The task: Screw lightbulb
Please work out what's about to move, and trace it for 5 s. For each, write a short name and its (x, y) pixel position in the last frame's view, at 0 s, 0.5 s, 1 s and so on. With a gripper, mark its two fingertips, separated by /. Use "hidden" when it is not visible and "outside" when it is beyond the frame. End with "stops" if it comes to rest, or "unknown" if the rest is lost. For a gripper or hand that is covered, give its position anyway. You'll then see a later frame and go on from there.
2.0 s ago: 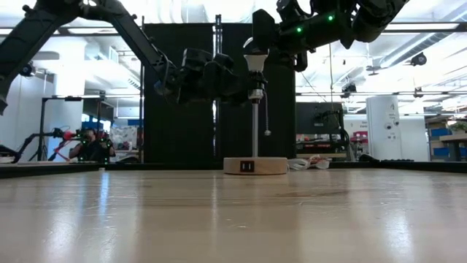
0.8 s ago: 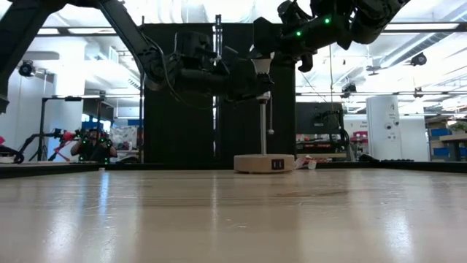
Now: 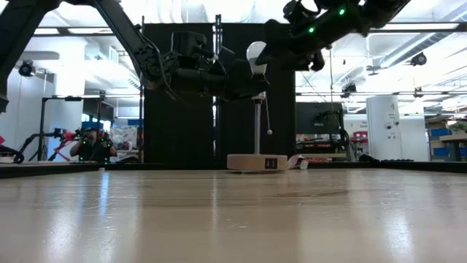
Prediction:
white light bulb: (258, 57) (266, 40) (274, 23) (274, 23) (273, 24) (273, 24) (273, 25) (273, 25) (273, 26) (271, 28) (268, 31)
lamp with round wooden base: (258, 131) (266, 129) (277, 124) (277, 124) (277, 124) (277, 124) (277, 124) (276, 125) (275, 125) (271, 122) (266, 118)
robot's left gripper: (260, 84)/(265, 80) (273, 73)/(274, 68) (285, 65)/(284, 57) (286, 79)/(288, 70) (281, 81)/(282, 73) (261, 71)/(257, 61) (246, 67)/(244, 57) (244, 61)/(245, 49) (278, 76)/(280, 66) (281, 73)/(282, 68) (269, 69)/(275, 66)
robot's right gripper: (257, 60)/(275, 66) (270, 9)/(276, 26) outside/(276, 4) outside/(270, 3) outside/(266, 13) (270, 2)/(269, 23) (265, 8)/(265, 28) (264, 14)/(267, 32) (264, 14)/(267, 31) (264, 16)/(267, 32) (256, 21)/(265, 31)

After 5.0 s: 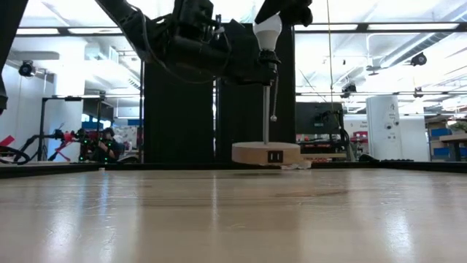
white light bulb: (268, 31) (260, 34) (260, 40) (270, 34) (276, 21) (279, 11) (281, 6) (276, 13) (270, 18) (268, 18) (276, 15)
lamp with round wooden base: (266, 118) (250, 113) (244, 119) (255, 123) (268, 119) (272, 115) (275, 109) (274, 109) (266, 104) (260, 96) (270, 97)
robot's left gripper: (269, 69)/(275, 66) (252, 68)/(260, 67) (248, 73)/(256, 73) (269, 77)/(272, 76) (278, 65)/(280, 61) (283, 58)/(284, 52) (284, 54)/(285, 48) (280, 59)/(284, 54) (267, 57)/(274, 52) (262, 53)/(271, 51) (267, 62)/(275, 59)
robot's right gripper: (256, 21)/(265, 31) (248, 25)/(261, 35) (243, 31)/(260, 42) (278, 7)/(278, 27) outside/(266, 13) outside/(266, 8) outside/(270, 9) (274, 1)/(268, 17) (263, 13)/(268, 23) (259, 13)/(270, 21) outside/(280, 12)

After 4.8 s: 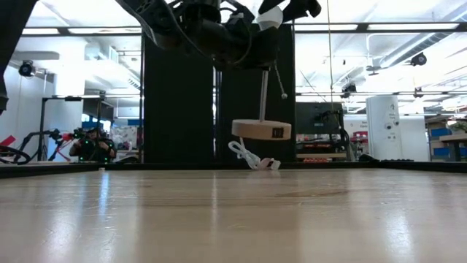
white light bulb: (270, 21) (285, 6) hidden hidden (283, 2) (276, 6) (276, 14) (283, 18) (287, 1) hidden hidden
lamp with round wooden base: (263, 98) (280, 97) (284, 90) (285, 83) (282, 83) (271, 86) (259, 95) (262, 104) (279, 84) (285, 75) (289, 67)
robot's left gripper: (265, 58)/(273, 56) (288, 51)/(291, 45) (293, 37)/(294, 29) (291, 26)/(291, 17) (287, 33)/(290, 26) (271, 42)/(278, 38) (261, 50)/(269, 50) (277, 59)/(282, 55) (290, 30)/(290, 21) (293, 18)/(292, 6) (294, 4)/outside
robot's right gripper: (261, 9)/(274, 19) outside outside outside outside (265, 4)/(270, 14) (258, 15)/(270, 23) outside/(275, 1) outside outside outside

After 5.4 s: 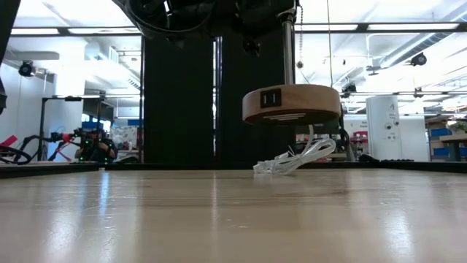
white light bulb: hidden hidden (274, 4) (269, 19) hidden hidden hidden hidden hidden hidden (258, 4)
lamp with round wooden base: (290, 66) (291, 75) (270, 81) (259, 97) (267, 80) (275, 68) (278, 69) (280, 70) (279, 72) (264, 76) (253, 76)
robot's left gripper: (295, 4)/outside (290, 20)/(291, 9) (271, 37)/(277, 31) (263, 53)/(270, 51) (282, 32)/(282, 24) outside outside outside (280, 19)/(281, 11) (257, 32)/(264, 29) (253, 36)/(258, 32)
robot's right gripper: outside outside outside/(277, 7) (258, 13)/(272, 25) outside outside outside outside outside outside outside

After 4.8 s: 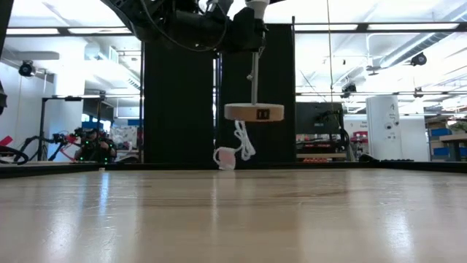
lamp with round wooden base: (255, 79) (251, 71) (266, 70) (268, 75) (268, 76) (269, 75) (270, 76) (261, 80) (253, 83) (254, 80) (269, 66)
robot's left gripper: (255, 39)/(261, 36) (257, 20)/(255, 11) (269, 2)/outside (274, 15)/(270, 4) (277, 7)/outside (277, 9)/outside (277, 12)/(273, 2) (271, 29)/(273, 21) (254, 37)/(261, 32) (260, 38)/(264, 32) (277, 4)/outside
robot's right gripper: outside outside outside outside outside outside outside outside outside/(255, 7) outside outside

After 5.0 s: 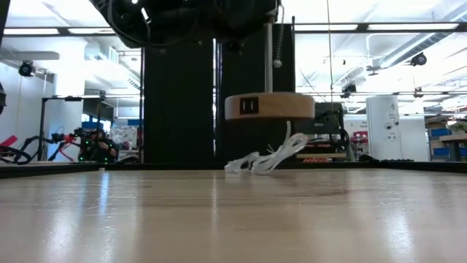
white light bulb: hidden hidden hidden hidden (255, 0) (255, 1) (253, 12) (245, 23) (226, 33) (229, 37) (231, 41)
lamp with round wooden base: (269, 66) (272, 62) (275, 59) (275, 62) (254, 66) (260, 74) (268, 98) (251, 112) (231, 124) (231, 128) (231, 129)
robot's left gripper: (277, 4)/outside outside outside outside (246, 22)/(251, 17) (252, 22)/(255, 20) (251, 59)/(254, 58) (202, 50)/(204, 48) (179, 46)/(180, 37) (178, 52)/(180, 37) (179, 40)/(178, 20)
robot's right gripper: outside outside outside outside outside outside (244, 16)/(247, 29) (233, 16)/(239, 29) (211, 31)/(218, 46) (214, 31)/(223, 47) (243, 17)/(248, 35)

